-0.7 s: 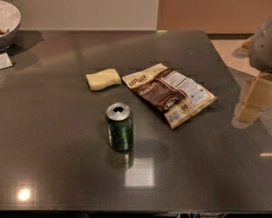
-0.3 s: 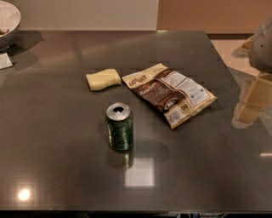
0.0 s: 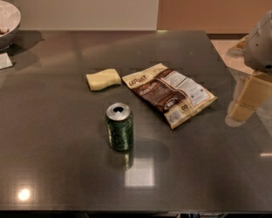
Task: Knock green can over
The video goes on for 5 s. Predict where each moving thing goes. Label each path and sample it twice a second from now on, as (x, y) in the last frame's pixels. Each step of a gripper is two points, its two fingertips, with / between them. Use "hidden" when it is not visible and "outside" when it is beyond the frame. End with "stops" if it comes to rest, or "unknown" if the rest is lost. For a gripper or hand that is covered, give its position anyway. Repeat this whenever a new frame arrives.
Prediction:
green soda can: (120, 127) (120, 127) (120, 127) (120, 127) (120, 127) (120, 127) (120, 127) (120, 127) (120, 126) (120, 125) (125, 119)
robot gripper: (231, 122)/(229, 53) (210, 123)/(208, 55) (186, 128)/(186, 61) (161, 134)/(163, 68) (138, 141)/(142, 75) (126, 146)/(132, 82) (120, 149)/(127, 86) (117, 151)/(125, 88) (113, 142)/(120, 96) (110, 132)/(117, 103) (114, 125)/(120, 97)

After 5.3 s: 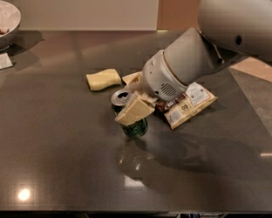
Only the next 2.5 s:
green soda can: (130, 113) (133, 112) (133, 114) (133, 116) (132, 118) (132, 119)
robot gripper: (118, 120)/(123, 92) (123, 120)/(126, 91) (125, 123)/(125, 95) (124, 127)/(122, 98) (123, 131)/(120, 102) (122, 134)/(119, 104)

